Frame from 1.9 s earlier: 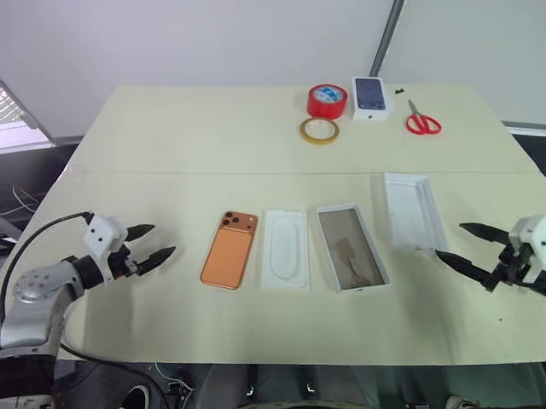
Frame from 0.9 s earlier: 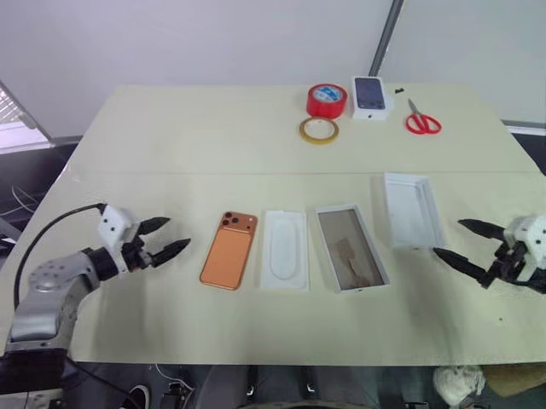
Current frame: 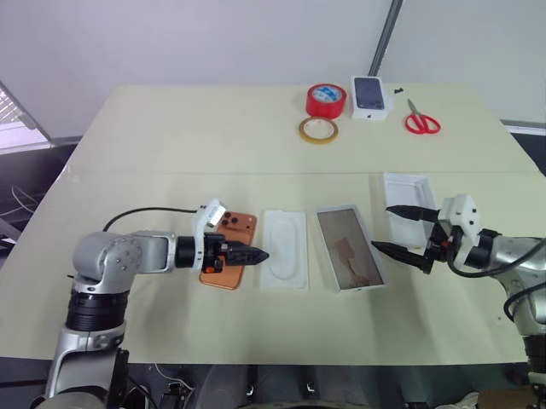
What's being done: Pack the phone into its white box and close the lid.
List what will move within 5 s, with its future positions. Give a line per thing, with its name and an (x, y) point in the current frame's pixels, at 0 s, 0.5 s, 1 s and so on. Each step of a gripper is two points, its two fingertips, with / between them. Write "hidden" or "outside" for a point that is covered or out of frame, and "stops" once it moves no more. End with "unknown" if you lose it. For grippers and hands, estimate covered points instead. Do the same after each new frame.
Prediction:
white insert tray: (285, 250) (285, 250) (286, 251) (282, 230) (283, 213) (294, 202) (304, 210) (307, 217) stops
white box base with brown interior: (351, 248) (351, 248) (351, 248) (351, 248) (346, 238) (318, 226) (310, 223) stops
left gripper: (266, 253)/(269, 256) (281, 258)/(284, 258) (275, 258)/(277, 257) (267, 234)/(269, 233) (267, 219)/(269, 219) (278, 209)/(281, 208) (285, 208)/(288, 207) (286, 200)/(288, 200) (235, 187)/(251, 197) (209, 193)/(224, 203) (209, 197)/(224, 206)
right gripper: (386, 208)/(371, 243) (388, 203)/(370, 236) (389, 201)/(370, 234) (350, 247)/(346, 289) (336, 265)/(334, 279) (309, 256)/(307, 281) (324, 236)/(320, 259) (323, 218)/(322, 228) (305, 224)/(305, 226) (302, 238)/(303, 239) (298, 239)/(298, 241)

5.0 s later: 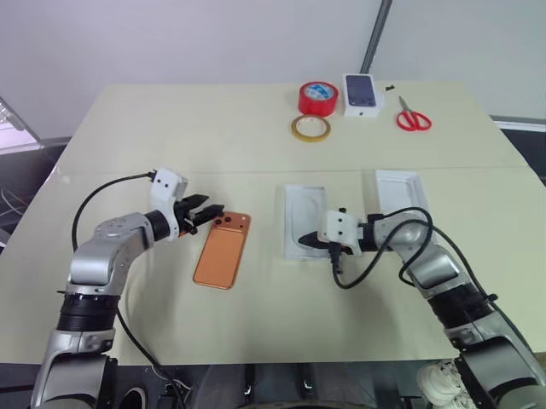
orange phone: (223, 250) (223, 250) (224, 250) (219, 247) (214, 244) (226, 229) (228, 224) (237, 219) (261, 203) (276, 212) (296, 226)
white insert tray: (306, 221) (306, 221) (306, 221) (306, 221) (306, 221) (306, 221) (306, 221) (302, 224) (287, 226) (291, 227) (293, 229)
white box base with brown interior: (306, 222) (306, 222) (306, 222) (306, 222) (306, 222) (306, 222) (306, 222) (302, 225) (287, 228) (291, 229) (293, 230)
left gripper: (209, 197)/(224, 206) (208, 229)/(217, 231) (211, 255)/(215, 251) (215, 253)/(220, 250) (220, 251)/(224, 249) (232, 236)/(236, 234) (235, 232)/(238, 229) (243, 226)/(247, 224) (268, 210)/(271, 208) (279, 217)/(284, 214) (282, 217)/(288, 212)
right gripper: (298, 239)/(298, 241) (269, 247)/(269, 248) (244, 251)/(244, 253) (241, 244)/(241, 246) (239, 237)/(239, 239) (288, 243)/(289, 270) (301, 250)/(302, 269) (298, 257)/(298, 263) (291, 252)/(289, 266) (328, 229)/(324, 256) (321, 219)/(315, 241)

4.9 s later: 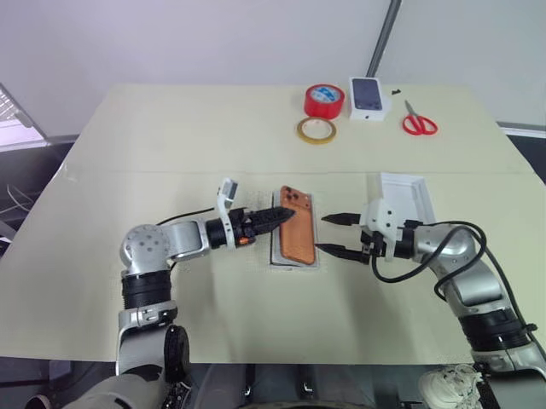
orange phone: (297, 225) (292, 228) (296, 230) (330, 233) (338, 233) stops
white insert tray: (293, 228) (292, 230) (297, 231) (330, 234) (338, 234) stops
white box base with brown interior: (293, 230) (292, 231) (297, 232) (330, 235) (338, 236) stops
white box lid with orange phone picture: (409, 210) (409, 210) (414, 213) (412, 211) (411, 210) (417, 215) (420, 217) (424, 217) (425, 217) (423, 217) (398, 195)
left gripper: (288, 217)/(295, 211) (254, 217)/(257, 215) (269, 225)/(270, 226) (306, 230)/(307, 231) (304, 223)/(305, 224) (291, 214)/(292, 216) (270, 202)/(279, 217) (252, 193)/(264, 226) (249, 198)/(258, 236) (253, 203)/(262, 242) (254, 200)/(265, 239)
right gripper: (321, 219)/(314, 245) (322, 220)/(320, 226) (321, 226)/(321, 228) (354, 230)/(354, 232) (363, 228)/(363, 230) (376, 230)/(376, 232) (398, 212)/(387, 230) (414, 200)/(389, 219) (397, 219)/(387, 225) (385, 229)/(380, 230) (369, 210)/(365, 209)

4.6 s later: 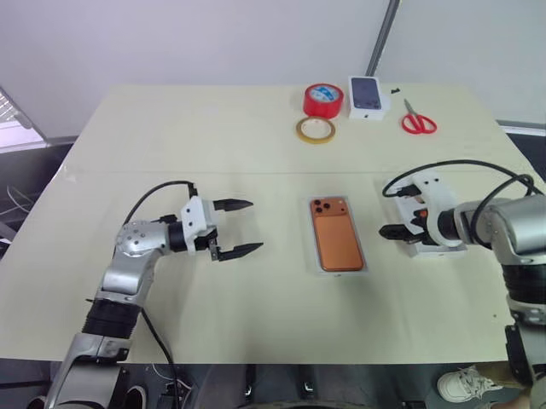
white box lid with orange phone picture: (423, 216) (392, 190) (361, 163) (322, 169) (297, 217) (307, 226) (327, 231) (331, 233) (338, 231) (343, 231) (343, 232)
left gripper: (253, 204)/(264, 244) (254, 199)/(265, 238) (254, 195)/(267, 232) (252, 196)/(265, 223) (260, 217)/(263, 223) (290, 223)/(291, 225) (325, 225)/(326, 226) (304, 225)/(305, 227) (308, 232)/(309, 233) (315, 230)/(316, 232) (317, 175)/(317, 176)
right gripper: (383, 231)/(379, 231) (365, 205)/(361, 204) (347, 179)/(344, 176) (318, 185)/(315, 182) (296, 229)/(293, 226) (309, 226)/(305, 223) (366, 211)/(363, 207) (371, 207)/(370, 207) (361, 211)/(361, 213) (362, 216)/(362, 219) (375, 191)/(374, 193)

